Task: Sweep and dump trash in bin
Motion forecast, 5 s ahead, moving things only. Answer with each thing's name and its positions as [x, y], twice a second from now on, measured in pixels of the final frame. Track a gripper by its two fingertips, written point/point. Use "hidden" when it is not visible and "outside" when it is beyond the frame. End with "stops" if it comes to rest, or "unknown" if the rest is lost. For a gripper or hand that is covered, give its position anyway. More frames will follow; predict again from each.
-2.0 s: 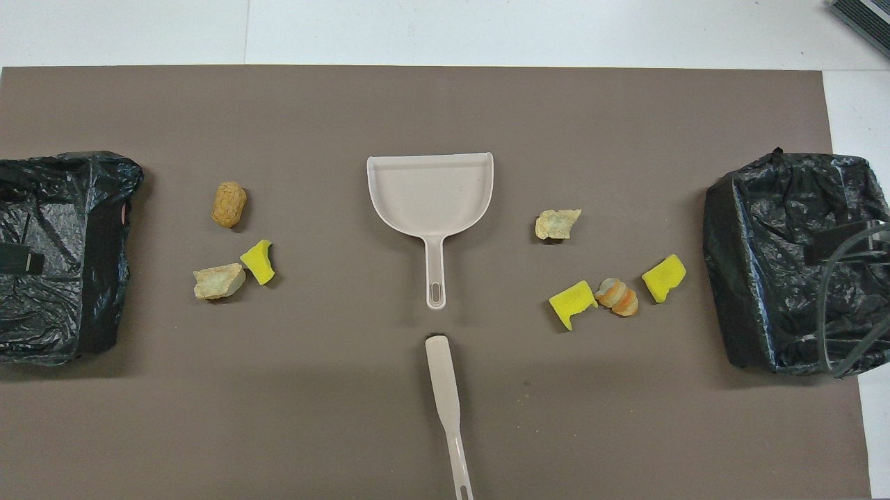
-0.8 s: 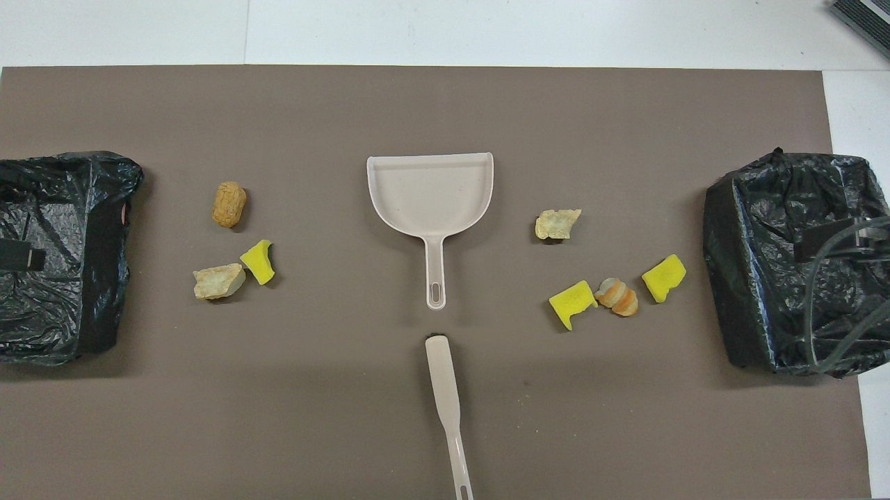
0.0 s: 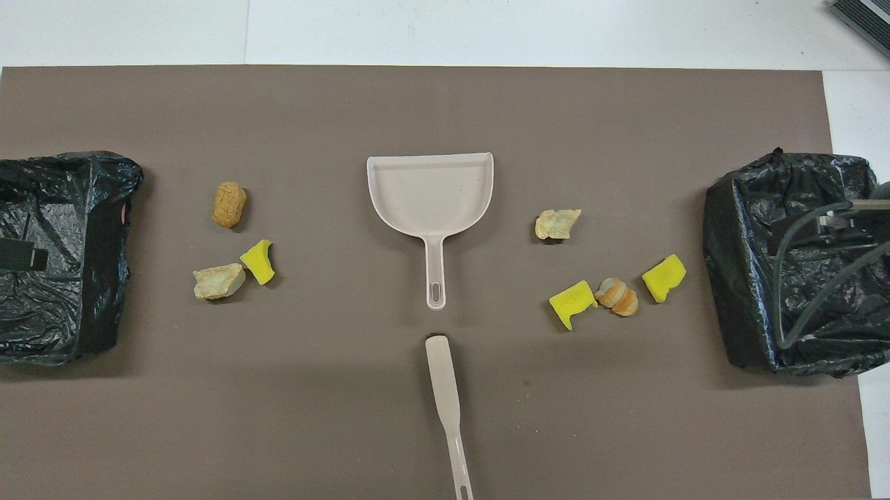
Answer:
beige dustpan: [431, 208] [431, 208] [431, 208] [431, 208] [431, 208] [431, 208] [431, 208] [437, 210] [445, 210] [476, 189] [529, 203]
robot's left gripper: [35, 259]/outside [40, 262]/outside [42, 263]/outside [43, 268]/outside [47, 273]/outside [59, 283]/outside [72, 292]/outside [76, 292]/outside [128, 312]/[51, 302] [290, 346]/[216, 342] [409, 385]/[342, 388]
robot's right gripper: [821, 234]/[746, 234] [744, 212]/[679, 215] [643, 204]/[583, 205] [551, 214]/[494, 213] [473, 229]/[420, 228] [459, 242]/[407, 242] [460, 264]/[416, 265] [454, 277]/[437, 279] [500, 260]/[483, 266] [564, 237]/[548, 248] [619, 236]/[608, 251]

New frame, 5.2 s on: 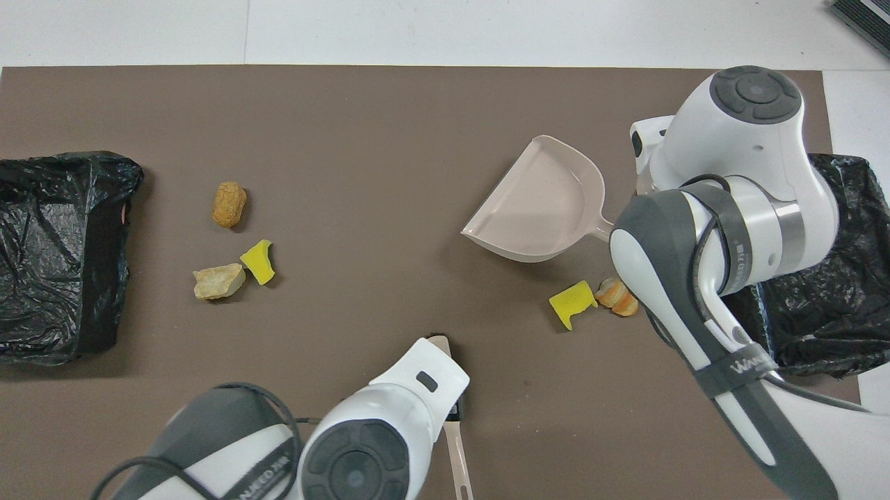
beige dustpan: [548, 208] [553, 237] [549, 258] [548, 261] [548, 261] [544, 261] [506, 269] [483, 275] [477, 277] [472, 278] [464, 279]
beige hand brush: [449, 412] [449, 412] [449, 412] [449, 413] [446, 412] [428, 397] [306, 336] [180, 268] [165, 260] [203, 281] [290, 287]
brown bread nugget: [229, 204] [229, 204] [229, 204] [229, 204] [229, 204] [229, 204] [229, 204] [229, 204] [229, 204] [231, 204] [252, 204]
yellow sponge piece: [259, 261] [259, 261] [259, 261] [259, 261] [259, 261] [259, 261] hidden [259, 261] [266, 262] [280, 263] [332, 269]
pale striped bread piece: [218, 281] [218, 281] [218, 281] [218, 281] [218, 281] [218, 281] hidden [218, 281] [226, 280] [244, 281] [324, 301]
robot's left gripper: [443, 399]/[380, 404] [482, 444]/[427, 448] [486, 454]/[433, 457] [476, 444]/[434, 448] [455, 442]/[440, 443] [393, 398]/[376, 400] [253, 331]/[235, 334] [145, 275]/[127, 277] [169, 292]/[153, 293] [218, 306]/[203, 308] [301, 313]/[287, 315]
robot's right gripper: [635, 239]/[625, 254] [649, 251]/[646, 268] [634, 250]/[633, 268] [633, 251]/[632, 269] [633, 251]/[633, 270] [606, 251]/[607, 269] [564, 255]/[565, 273] [554, 257]/[555, 275] [549, 259]/[551, 277] [549, 260]/[550, 278] [542, 264]/[542, 282]

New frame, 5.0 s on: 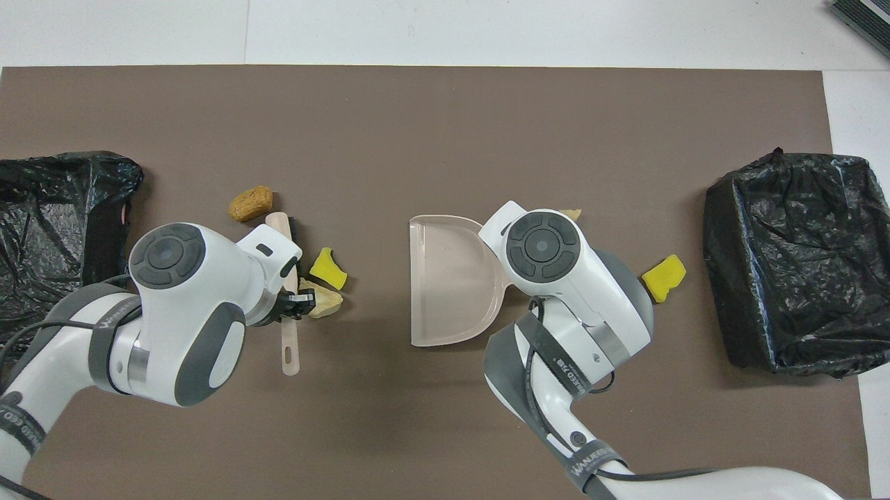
beige hand brush: [285, 286] [358, 303] [371, 304] [340, 333] [352, 386] [380, 359] [404, 331] [349, 292] [233, 228] [209, 220] [232, 243]
yellow sponge piece: [328, 269] [386, 269] [396, 267] [389, 264] [389, 264] [398, 258] [419, 248] [431, 243] stops
pale striped bread piece: [320, 299] [381, 329] hidden [381, 331] [381, 331] [402, 311] [431, 292] [441, 290] stops
robot's left gripper: [294, 312]/[280, 314] [370, 328]/[356, 331] [402, 308]/[388, 313] [341, 359]/[326, 366] [378, 408]/[364, 415] [409, 366]/[396, 371] [420, 354]/[406, 355] [360, 334]/[345, 336] [233, 262]/[216, 262] [192, 234]/[177, 233] [233, 271]/[219, 269]

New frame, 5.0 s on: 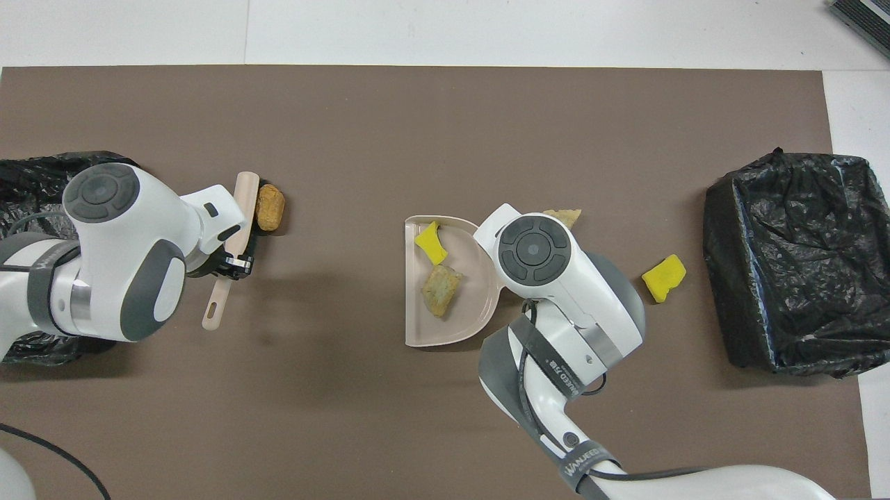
beige dustpan: [459, 281] [459, 281] [459, 281] [462, 276] [478, 262] [530, 248] [600, 244] [698, 252] [830, 260] [886, 257] [889, 261]
beige hand brush: [234, 244] [319, 280] [386, 316] [384, 313] [355, 322] [371, 368] [424, 390] [434, 398] stops
brown bread nugget: [270, 207] [354, 239] [422, 265] [435, 265] [449, 252] [497, 239] [562, 236] [655, 243] [786, 249] [846, 246] [775, 255]
yellow sponge piece: [431, 243] [431, 243] [444, 245] [458, 245] [475, 231] [524, 215] [587, 209] [682, 215] [814, 224] [875, 220] [853, 227]
pale striped bread piece: [441, 290] [441, 290] [445, 294] [453, 295] [468, 283] [521, 271] [591, 268] [686, 276] [816, 285] [875, 281] [817, 284]
robot's left gripper: [238, 274]/[224, 272] [332, 314]/[318, 312] [395, 350]/[381, 347] [398, 339]/[384, 338] [339, 347]/[322, 348] [384, 399]/[367, 401] [443, 427]/[428, 428] [438, 430]/[423, 431] [438, 424]/[423, 426] [449, 420]/[416, 423] [448, 396]/[396, 405]
robot's right gripper: [537, 266]/[537, 284] [537, 266]/[537, 284] [536, 267]/[536, 284] [538, 267]/[538, 285] [559, 255]/[557, 273] [623, 234]/[623, 254] [725, 220]/[728, 241] [864, 240]/[868, 262] outside outside outside

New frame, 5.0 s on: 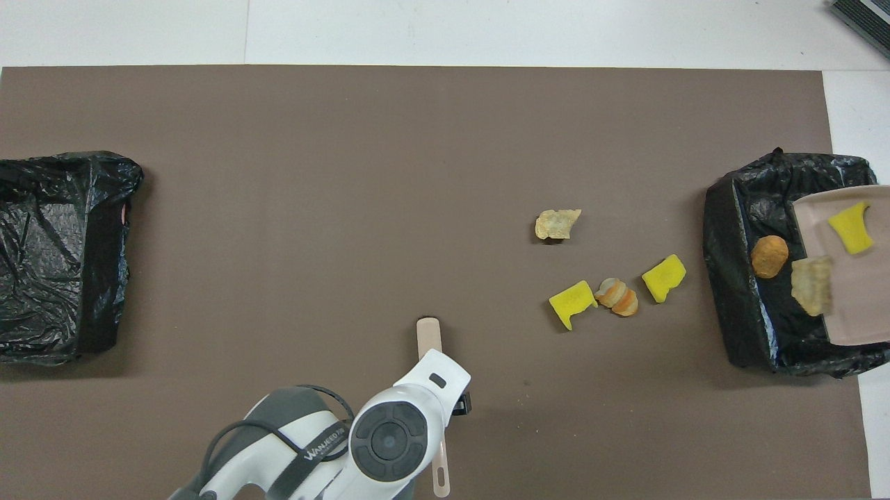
beige dustpan: [889, 261] [889, 264] [889, 262] [889, 257] [889, 250] [889, 253] [889, 260] [871, 261] [779, 247] [644, 225] [550, 203]
yellow sponge piece: [851, 228] [855, 232] [876, 231] [886, 225] [886, 216] [859, 227] [826, 243] [826, 243] hidden [826, 243] [826, 243]
pale striped bread piece: [812, 285] [779, 287] [779, 287] [779, 287] [779, 287] [779, 287] [779, 287] [779, 287] hidden hidden hidden
robot's left gripper: [446, 390]/[393, 400] [379, 316]/[326, 330] [277, 305]/[220, 316] [202, 302]/[143, 311] [142, 293]/[82, 298] [76, 253]/[4, 257] [66, 253]/outside [72, 251]/outside [85, 276]/[8, 276] [89, 278]/[12, 277] [95, 283]/[18, 281]
robot's right gripper: outside outside outside outside outside outside outside outside [873, 262]/[863, 283] [708, 278]/[692, 291] [598, 273]/[579, 280]

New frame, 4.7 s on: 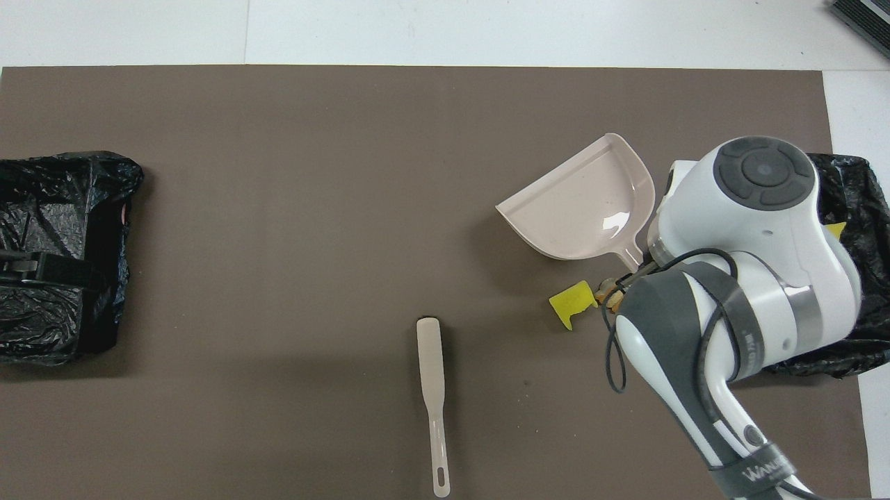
beige dustpan: [591, 211] [510, 196] [469, 204] [446, 209] stops
beige hand brush: [434, 399] [434, 399] [434, 399] [434, 399] [434, 399] [434, 399] [434, 399] [434, 399] [434, 399] [437, 403] [455, 408]
robot's left gripper: [91, 280]/[15, 279] [96, 284]/[19, 282] [99, 287]/[24, 285] [85, 277]/[7, 275] [80, 272]/[1, 270] [80, 272]/[1, 270] [84, 275]/[5, 272] [86, 272]/[7, 269] [205, 225]/[134, 228] [266, 208]/[200, 209] [281, 196]/[216, 198]
robot's right gripper: [647, 272]/[630, 282] [542, 273]/[523, 279] [476, 277]/[458, 279] [458, 273]/[437, 273] [477, 275]/[422, 276] [506, 315]/[447, 317] [479, 390]/[421, 391] [470, 430]/[418, 431] [458, 435]/[427, 435] [446, 440]/[432, 441] [482, 450]/[467, 449]

